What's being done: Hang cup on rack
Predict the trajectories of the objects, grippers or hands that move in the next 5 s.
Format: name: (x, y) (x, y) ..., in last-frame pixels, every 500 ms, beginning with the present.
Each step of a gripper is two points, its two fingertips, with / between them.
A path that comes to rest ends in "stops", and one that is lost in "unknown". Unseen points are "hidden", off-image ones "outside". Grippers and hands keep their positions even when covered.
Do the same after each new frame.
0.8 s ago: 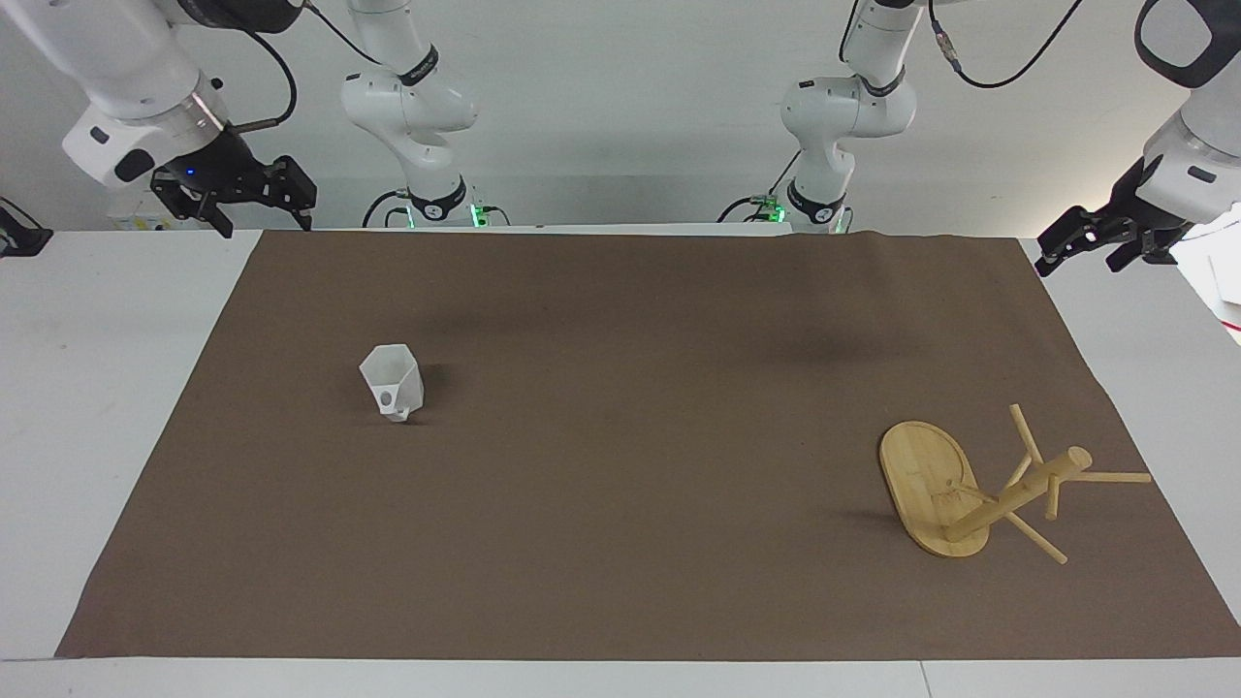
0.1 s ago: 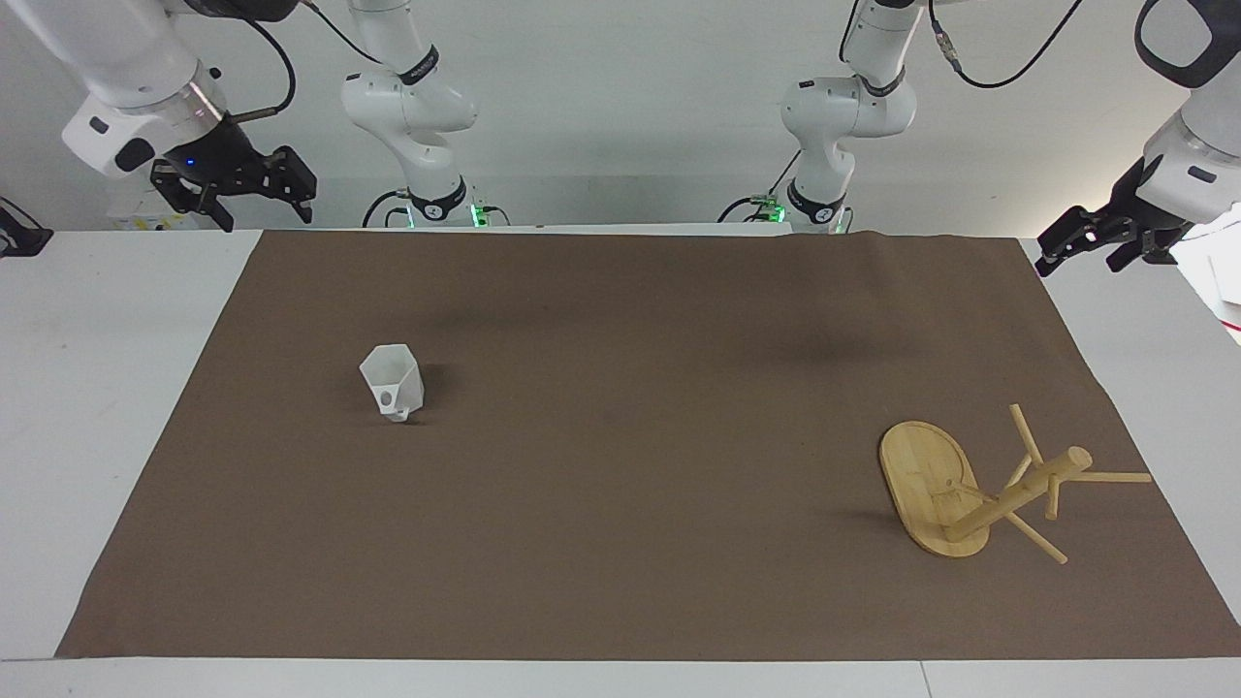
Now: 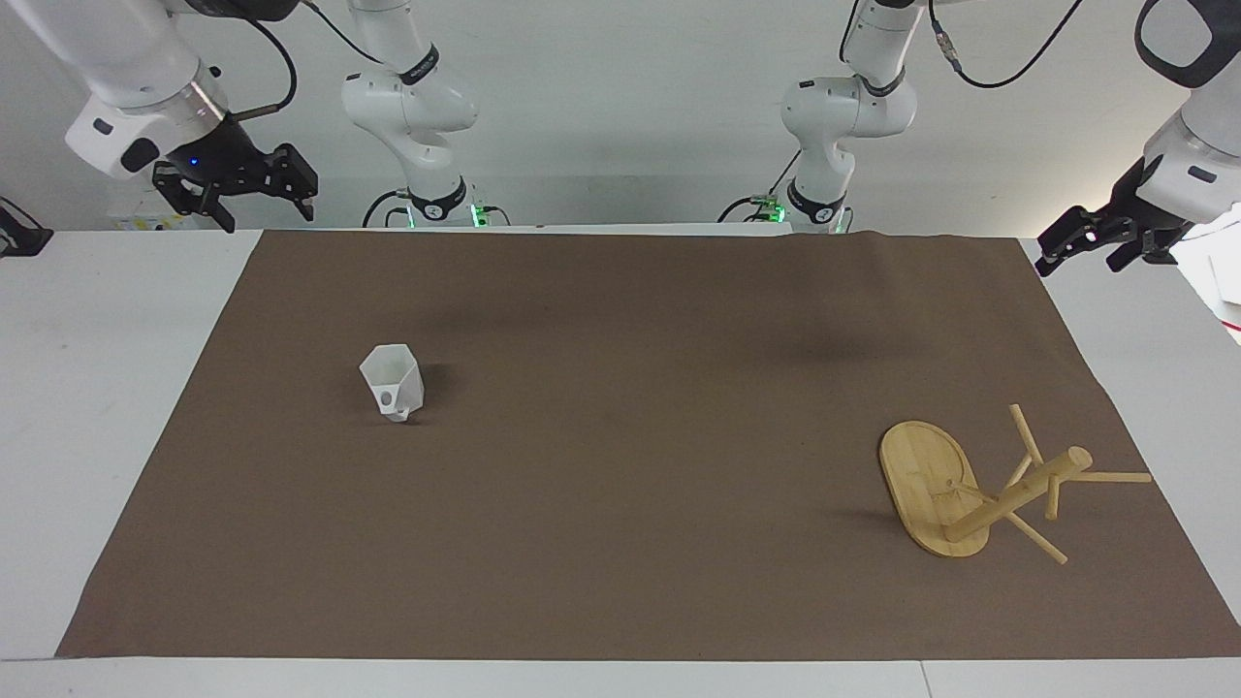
white faceted cup: (392, 382) (392, 382) (392, 382) (392, 382) (392, 382) (392, 382) (393, 382) (421, 383) (539, 379) (635, 372) (652, 371)
robot's left gripper: (1047, 269)/(1113, 263) (1047, 269)/(1113, 263) (1047, 269)/(1113, 263) (1047, 269)/(1113, 263) (1046, 269)/(1112, 264) (1042, 269)/(1108, 264) (1034, 264)/(1100, 260) (1032, 264)/(1098, 261) (899, 304)/(963, 296) (722, 356)/(775, 339) (675, 355)/(728, 339)
robot's right gripper: (234, 227)/(307, 215) (229, 297)/(283, 250) (276, 367)/(297, 311) (334, 396)/(347, 348) (361, 412)/(371, 366) (384, 411)/(391, 366) (410, 408)/(414, 364) (429, 404)/(432, 368) (564, 411)/(564, 370) (659, 399)/(658, 358) (663, 402)/(664, 361)

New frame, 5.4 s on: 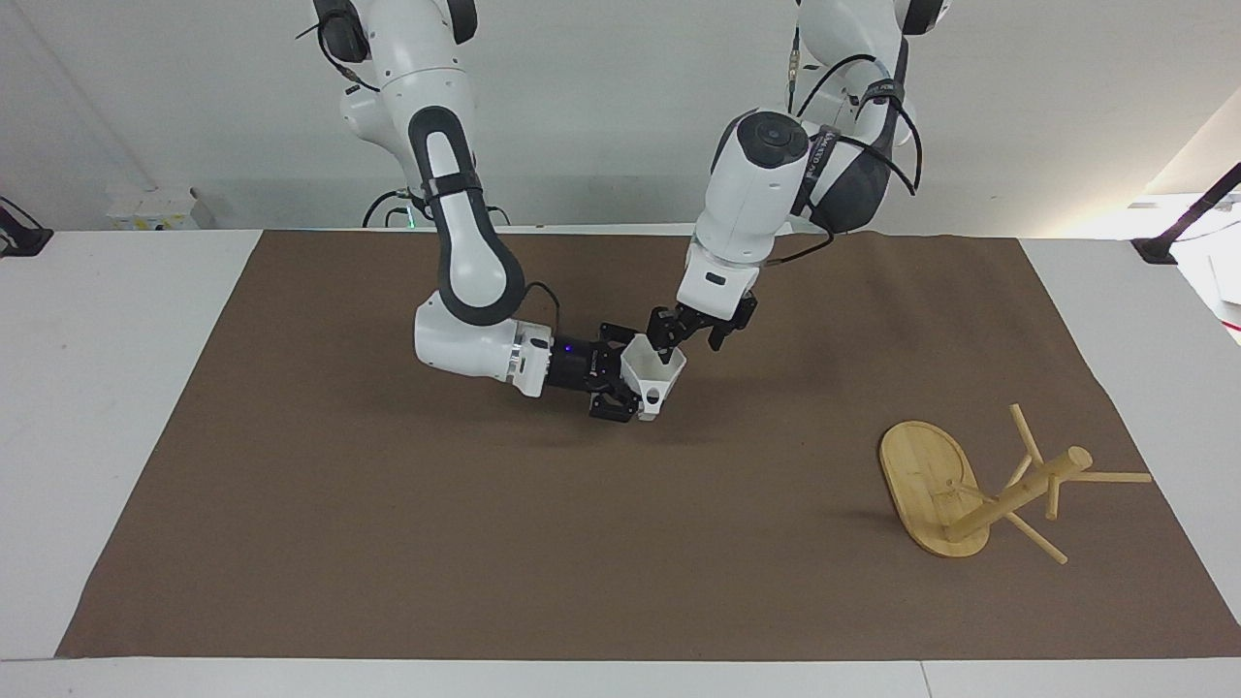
white faceted cup: (652, 374) (652, 374) (653, 376) (701, 404) (799, 452) (889, 484) (927, 485) (936, 483) (946, 489) (954, 504) (954, 504)
robot's left gripper: (666, 361)/(711, 349) (680, 363)/(683, 362) (678, 364)/(681, 363) (706, 378)/(708, 377) (850, 445)/(851, 444) (907, 456)/(908, 455) (931, 456)/(932, 455) (944, 452)/(944, 451) (950, 449)/(954, 442) (971, 390)/(996, 362) (994, 286)/(1055, 273)
robot's right gripper: (664, 403)/(665, 362) (667, 401)/(668, 360) (654, 411)/(657, 359) (533, 438)/(540, 386) (363, 444)/(391, 390) (258, 389)/(311, 344) (230, 265)/(297, 247) (232, 238)/(304, 233) stops

